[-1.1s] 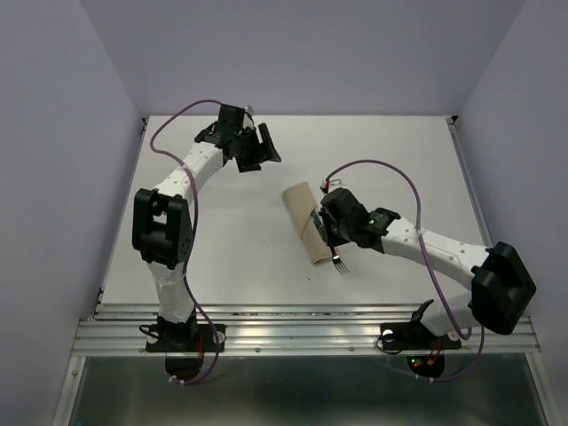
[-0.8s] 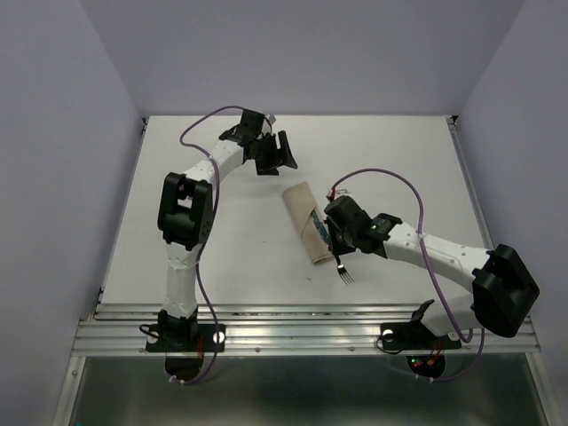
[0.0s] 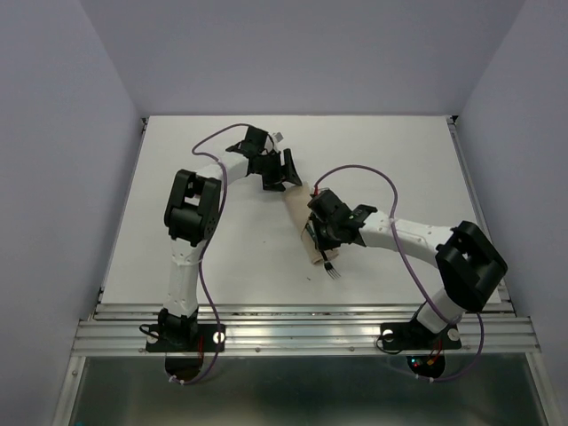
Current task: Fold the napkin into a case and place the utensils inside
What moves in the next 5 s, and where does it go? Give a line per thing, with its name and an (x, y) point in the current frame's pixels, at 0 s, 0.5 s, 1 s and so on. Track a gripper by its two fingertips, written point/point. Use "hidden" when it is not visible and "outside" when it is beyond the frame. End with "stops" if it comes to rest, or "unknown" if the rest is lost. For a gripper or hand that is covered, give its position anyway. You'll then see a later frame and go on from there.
fork with teal handle: (320, 249) (314, 241) (310, 233) (309, 232) (308, 230) (307, 228) (306, 226) stops
robot's right gripper: (318, 246)/(319, 245) (312, 237)/(313, 236) (307, 228)/(308, 228) (302, 227)/(309, 226) (305, 233)/(312, 232) (309, 234)/(311, 234) (307, 226)/(309, 226) (306, 227)/(310, 225) (307, 228)/(311, 227) (308, 227)/(310, 227) (305, 225)/(315, 222)

